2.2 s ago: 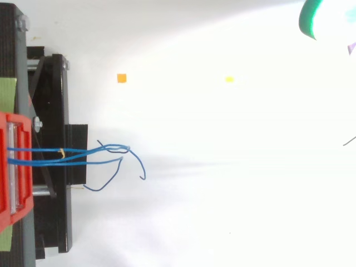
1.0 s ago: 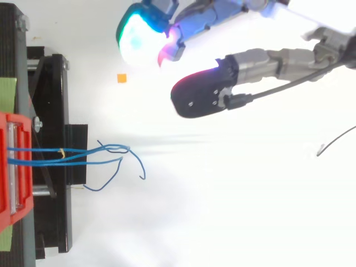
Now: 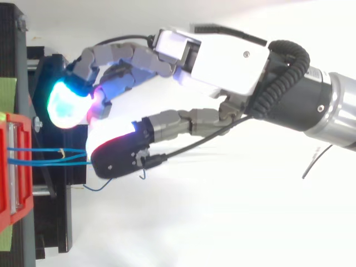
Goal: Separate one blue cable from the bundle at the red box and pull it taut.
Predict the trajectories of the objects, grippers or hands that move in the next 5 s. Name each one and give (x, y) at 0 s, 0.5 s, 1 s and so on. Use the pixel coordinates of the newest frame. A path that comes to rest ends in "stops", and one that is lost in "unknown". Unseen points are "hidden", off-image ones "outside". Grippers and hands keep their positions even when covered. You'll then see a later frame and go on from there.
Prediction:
blue cable with yellow tag: (73, 150) (73, 150) (73, 150) (74, 155) (74, 150) (74, 149) (73, 148) (73, 149) (74, 151) (77, 152) (84, 155)
blue cable with hooked end: (83, 155) (83, 155) (83, 155) (84, 157) (85, 156) (84, 155) (84, 154) (84, 155) (84, 155) (88, 155) (94, 156)
plain blue cable: (77, 164) (77, 164) (77, 164) (77, 165) (77, 165) (77, 165) (77, 165) (77, 165) (77, 164) (80, 163) (87, 161)
robot's hand: (106, 131) (96, 164) (96, 173) (98, 185) (98, 180) (97, 178) (98, 174) (100, 180) (104, 174) (115, 173) (135, 171)

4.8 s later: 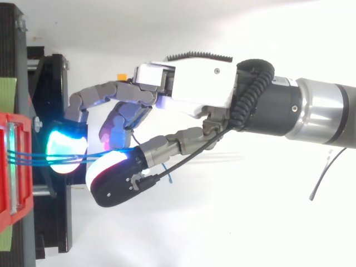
blue cable with yellow tag: (81, 155) (89, 156) (92, 150) (95, 144) (97, 137) (95, 138) (97, 149) (96, 149) (96, 152) (97, 159) (99, 158)
blue cable with hooked end: (92, 155) (97, 156) (103, 149) (108, 142) (111, 132) (114, 131) (110, 146) (109, 146) (108, 149) (109, 156) (110, 154)
plain blue cable: (84, 161) (91, 160) (95, 153) (100, 146) (102, 137) (102, 137) (102, 150) (102, 150) (101, 154) (102, 160) (105, 160)
robot's hand: (131, 171) (147, 172) (166, 158) (167, 148) (159, 130) (151, 132) (162, 149) (161, 148) (162, 154) (164, 164) (166, 162)

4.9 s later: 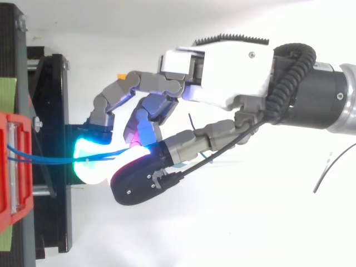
blue cable with yellow tag: (99, 157) (98, 161) (98, 164) (97, 166) (97, 167) (100, 167) (101, 166) (99, 157) (98, 152) stops
blue cable with hooked end: (110, 154) (112, 154) (113, 156) (112, 158) (112, 160) (114, 160) (113, 159) (112, 149) (111, 142) stops
plain blue cable: (104, 159) (108, 163) (110, 166) (111, 168) (109, 170) (108, 169) (109, 168) (106, 157) (107, 151) stops
robot's hand: (166, 162) (167, 162) (168, 162) (166, 164) (167, 167) (164, 168) (165, 170) (166, 154) (172, 137) (172, 148) (170, 147)

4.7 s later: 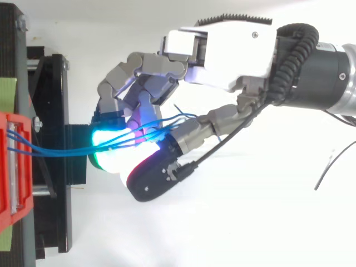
blue cable with yellow tag: (97, 150) (97, 151) (97, 153) (97, 158) (97, 163) (99, 167) (100, 175) (100, 179) (97, 185) (94, 185) (88, 188)
blue cable with hooked end: (112, 140) (112, 142) (112, 144) (114, 147) (115, 151) (116, 154) (116, 160) (117, 162) (123, 163) (120, 164) (120, 162)
plain blue cable: (107, 149) (107, 151) (108, 152) (111, 160) (114, 165) (115, 179) (117, 185) (117, 186) stops
robot's hand: (170, 149) (168, 149) (168, 150) (171, 155) (172, 159) (171, 160) (173, 158) (170, 163) (173, 169) (178, 165) (178, 162)

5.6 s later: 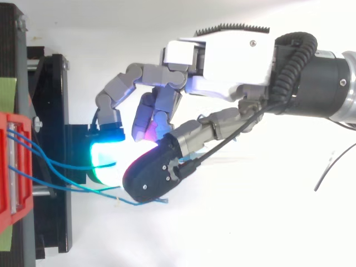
blue cable with yellow tag: (88, 187) (89, 186) (89, 189) (91, 186) (91, 185) (91, 184) (87, 182) (89, 182) (87, 186) (86, 191) (84, 195)
blue cable with hooked end: (120, 162) (120, 159) (122, 159) (127, 155) (130, 154) (123, 154) (121, 160) (121, 160) (118, 168) (117, 173) (117, 177)
plain blue cable: (117, 187) (118, 184) (118, 185) (118, 182) (117, 181) (116, 182) (116, 184) (116, 184) (115, 188) (115, 191) (113, 195)
robot's hand: (179, 163) (181, 162) (178, 160) (175, 159) (178, 154) (177, 157) (177, 157) (179, 155) (179, 159) stops

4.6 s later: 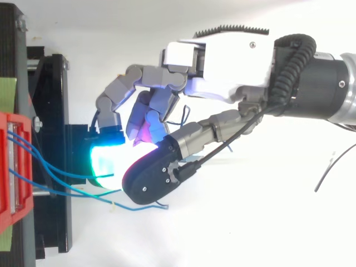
blue cable with yellow tag: (86, 191) (84, 196) (81, 200) (82, 201) (83, 200) (85, 199) (91, 192) (94, 187) (97, 183) (98, 175) (98, 172)
blue cable with hooked end: (117, 174) (116, 178) (116, 182) (116, 184) (118, 183) (120, 183) (127, 184) (124, 178) (117, 178) (115, 173) (117, 173)
plain blue cable: (115, 191) (113, 196) (112, 200) (112, 201) (113, 198) (114, 196) (123, 195) (123, 188) (102, 186) (80, 184) (76, 184)
robot's hand: (177, 161) (178, 163) (175, 175) (174, 180) (176, 178) (183, 174) (203, 172) (194, 168) (176, 167) (164, 158) (178, 164)

